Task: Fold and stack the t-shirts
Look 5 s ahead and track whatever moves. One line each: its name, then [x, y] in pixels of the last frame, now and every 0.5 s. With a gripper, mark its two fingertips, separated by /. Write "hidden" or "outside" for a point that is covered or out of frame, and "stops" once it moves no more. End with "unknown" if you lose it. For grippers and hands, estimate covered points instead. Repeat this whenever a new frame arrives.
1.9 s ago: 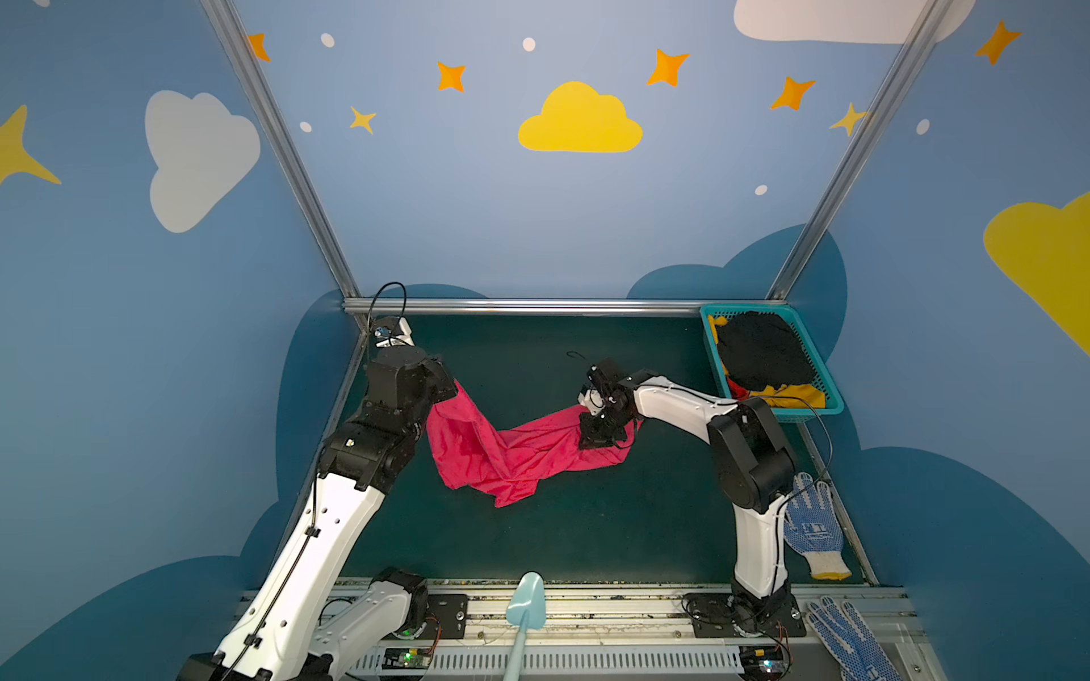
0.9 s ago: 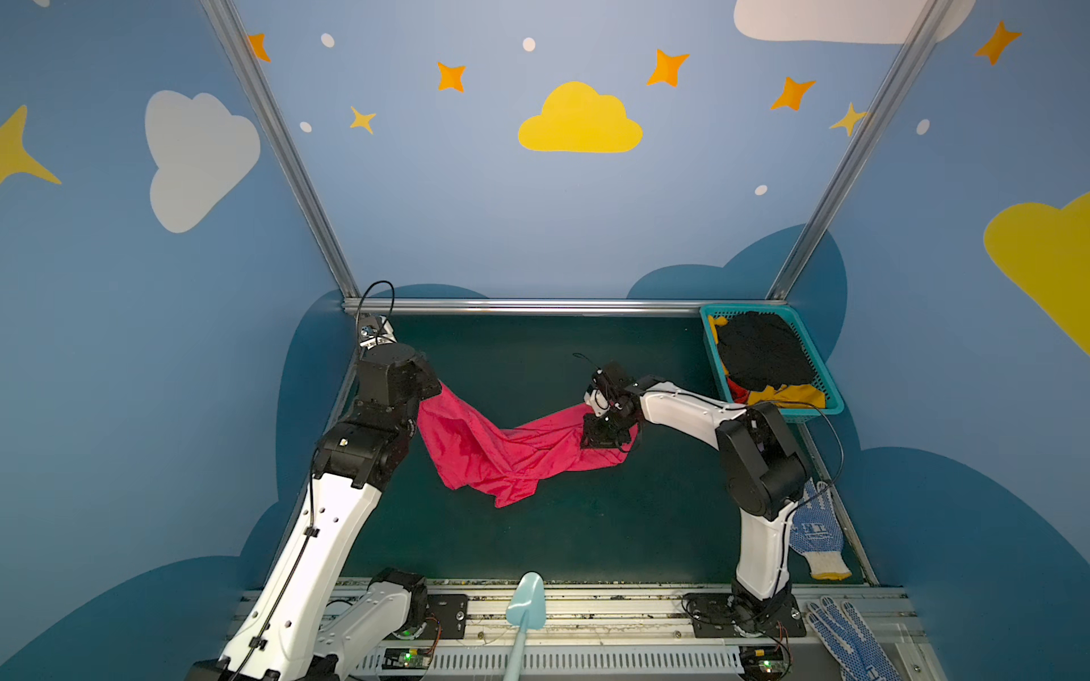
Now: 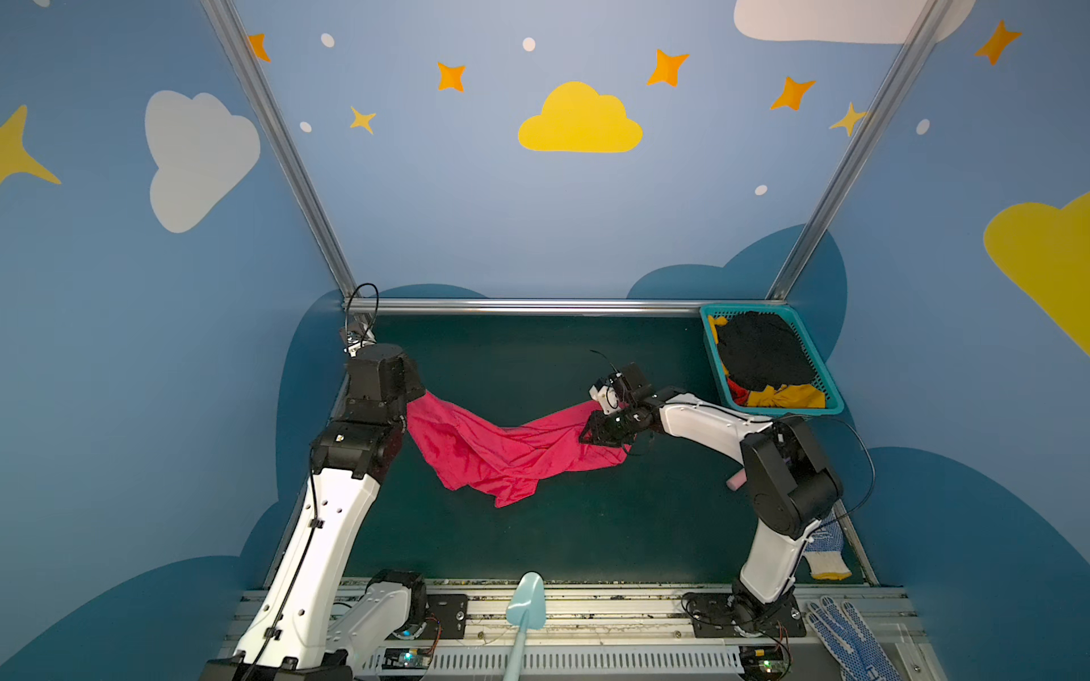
pink t-shirt: [509, 448] [509, 448] [509, 448] [509, 448] [509, 448] [507, 443] [499, 423] [495, 439] [528, 418] [551, 390] [555, 378]
robot's left gripper: [388, 366]/[389, 366] [388, 369]/[388, 369] [390, 369]/[390, 369] [391, 370]/[391, 370] [392, 371]/[392, 371] [393, 371]/[393, 371] [370, 341]/[370, 341] [323, 354]/[323, 354] [405, 292]/[405, 292] [391, 186]/[391, 186] [429, 411]/[429, 411]
robot's right gripper: [581, 438]/[590, 440] [587, 441]/[594, 442] [589, 447]/[598, 448] [588, 447]/[595, 448] [586, 445]/[592, 446] [593, 439]/[593, 439] [640, 384]/[640, 384] [710, 382]/[711, 382] [680, 347]/[681, 347] [715, 256]/[716, 256] [672, 424]/[672, 424]

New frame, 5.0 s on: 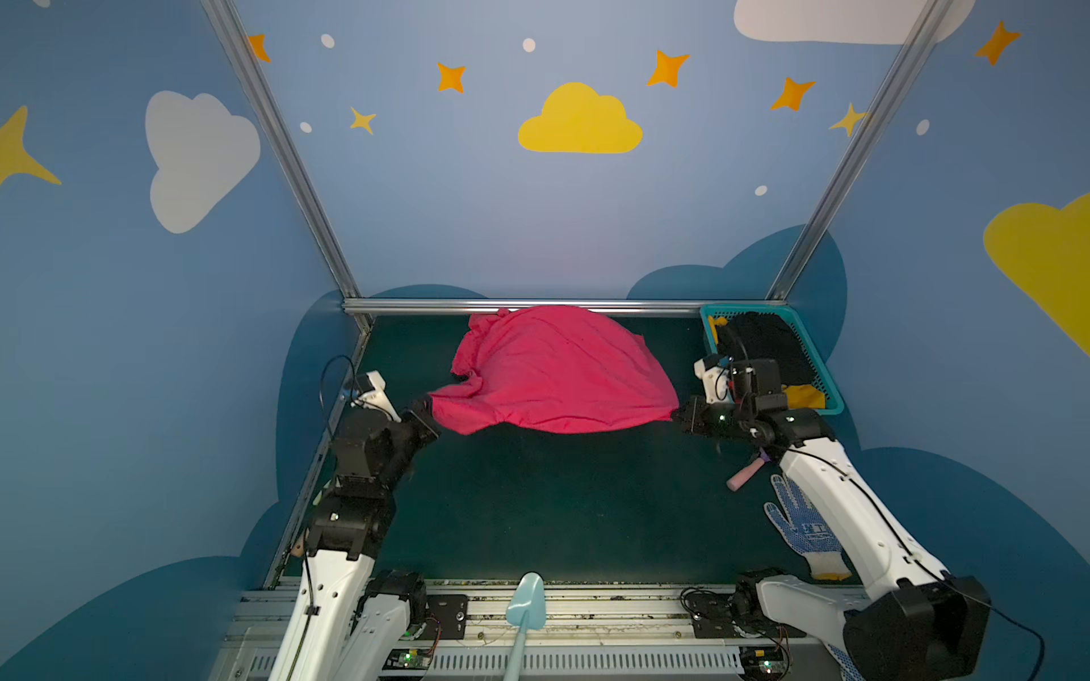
pink t-shirt: [555, 373] [557, 435] [557, 440] [555, 443] [555, 442] [556, 440] [557, 438] [557, 436] [557, 437] [555, 438] [541, 439]
robot's left gripper: [428, 397]/[428, 397] [433, 486]/[435, 484] [426, 509]/[435, 497] [421, 490]/[435, 471] [469, 404]/[476, 398] [479, 412]/[480, 411] [456, 399]/[457, 398] [455, 366]/[456, 365] [492, 427]/[498, 426] [461, 466]/[464, 466] [429, 471]/[433, 469]
robot's right gripper: [673, 412]/[673, 413] [678, 466]/[679, 467] [681, 484]/[683, 485] [681, 466]/[704, 471] [663, 414]/[666, 414] [646, 399]/[647, 399] [640, 380]/[640, 381] [633, 354]/[634, 355] [618, 393]/[624, 394] [621, 432]/[626, 433] [627, 438]/[632, 439]

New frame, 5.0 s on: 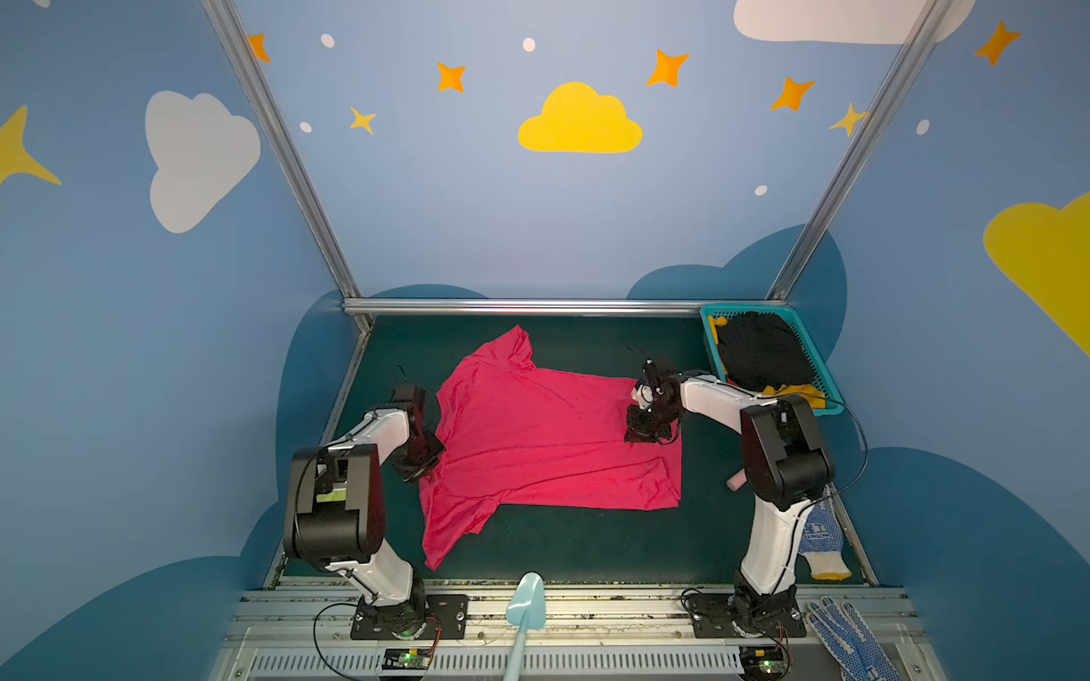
pink t-shirt: [540, 439] [535, 439] [536, 432] [536, 432] [536, 431] [535, 423] stops
robot's left gripper: [427, 471]/[431, 469] [410, 470]/[412, 467] [400, 451]/[403, 446] [442, 397]/[445, 395] [445, 395]/[447, 393] [442, 380]/[444, 379] [436, 379]/[438, 378] [442, 359]/[445, 357] [475, 397]/[478, 396] stops
robot's right gripper: [627, 438]/[632, 439] [632, 430]/[636, 431] [632, 411]/[637, 412] [631, 379]/[641, 381] [645, 382]/[646, 382] [645, 374]/[647, 375] [634, 362]/[639, 365] [643, 354]/[660, 358] [656, 430]/[671, 433] [650, 431]/[661, 433] [658, 441]/[658, 441]

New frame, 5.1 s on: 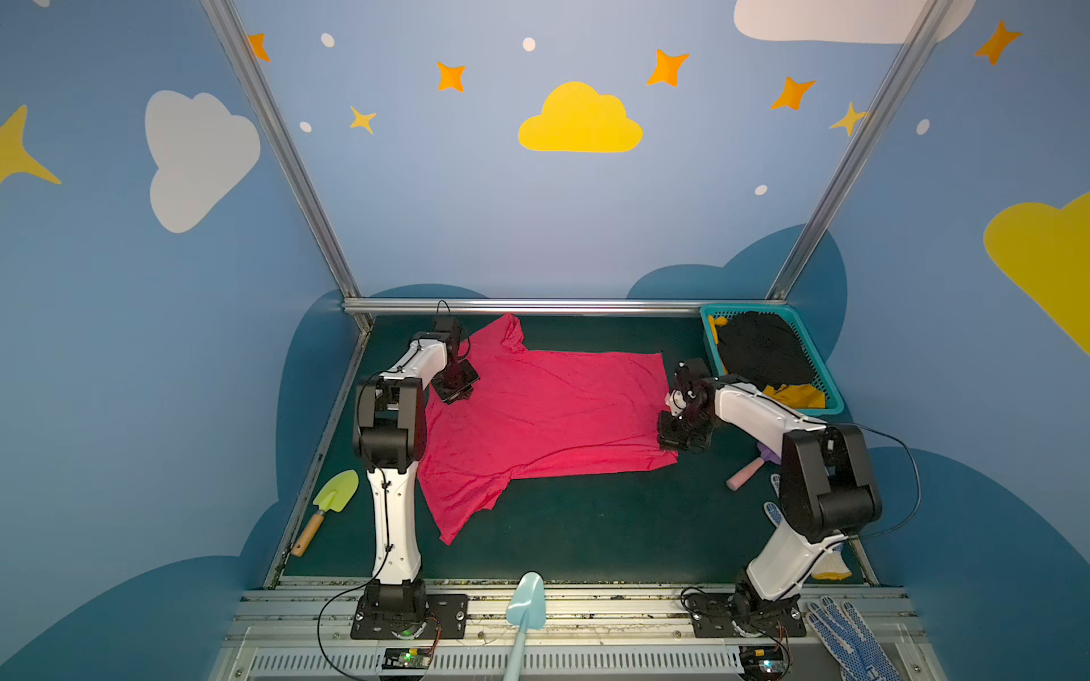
robot's left gripper: [466, 396]/[467, 395] [462, 394]/[462, 393] [461, 393]/[464, 392] [441, 385]/[462, 373] [434, 426]/[443, 421] [438, 446]/[442, 443] [438, 448]/[442, 446] [437, 450]/[441, 448] [433, 446]/[437, 444] [433, 445]/[437, 443] [433, 431]/[437, 429]
robot's right gripper: [662, 447]/[662, 447] [677, 479]/[677, 480] [680, 492]/[696, 495] [655, 454]/[685, 454] [550, 465]/[551, 465] [493, 493]/[493, 493] [491, 502]/[491, 502] [488, 503]/[488, 503] [506, 519]/[507, 519] [519, 530]/[520, 530] [519, 519]/[519, 519]

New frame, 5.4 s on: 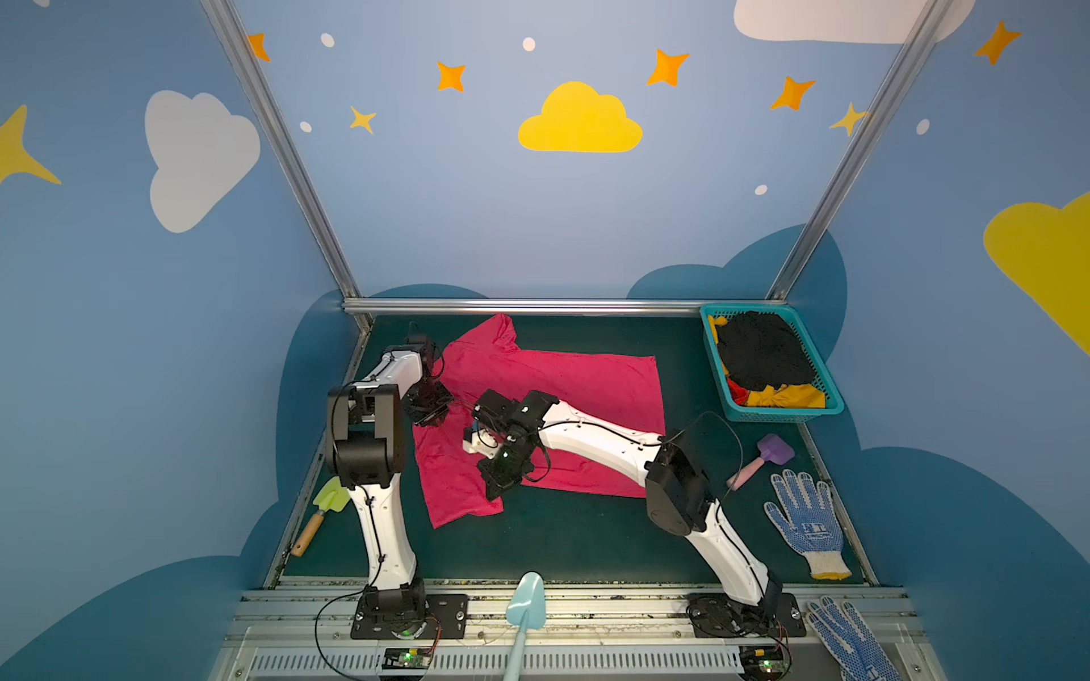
robot's left gripper: [437, 423]/[442, 420] [430, 415]/[436, 411] [434, 445]/[438, 442] [435, 444]/[438, 442] [435, 443]/[437, 442] [432, 435]/[435, 433] [421, 428]/[427, 425] [440, 353]/[446, 349] [449, 373]/[452, 370] [432, 406]/[435, 402] [429, 397]/[435, 391]
robot's right gripper: [486, 500]/[487, 499] [480, 503]/[480, 502] [486, 471]/[487, 471] [477, 494]/[477, 494] [485, 510]/[485, 510] [496, 524]/[496, 524] [509, 514]/[510, 514] [571, 408]/[575, 408] [606, 411]/[614, 413] [615, 430]/[624, 433] [616, 431]/[626, 434]

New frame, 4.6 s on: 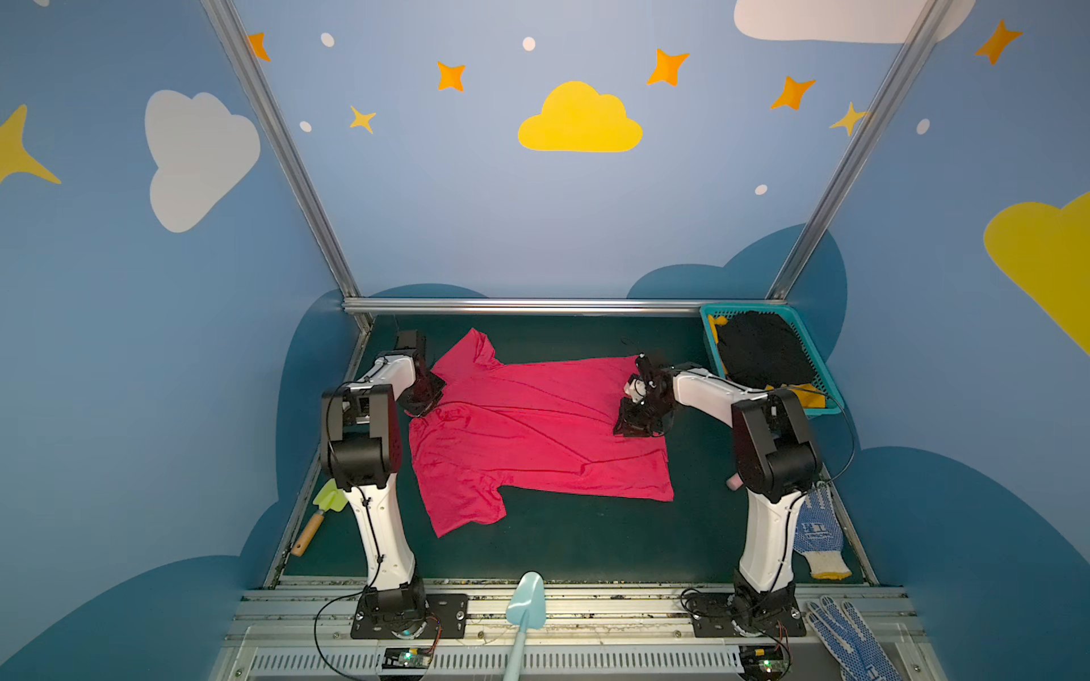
robot's left gripper: [430, 409]/[434, 405] [434, 377]/[441, 372] [463, 372]/[474, 364] [472, 368]/[482, 360] [487, 359]/[491, 356] [503, 349]/[512, 340] [507, 338]/[521, 322] [449, 355]/[459, 347] [431, 433]/[444, 424] [430, 451]/[433, 448] [434, 468]/[436, 466]
robot's right gripper: [615, 433]/[625, 435] [613, 418]/[624, 420] [604, 384]/[615, 387] [606, 400]/[617, 403] [605, 403]/[616, 406] [605, 406]/[615, 409] [604, 402]/[615, 405] [625, 402]/[630, 404] [629, 402]/[634, 405] [616, 394]/[620, 395] [560, 381]/[561, 382]

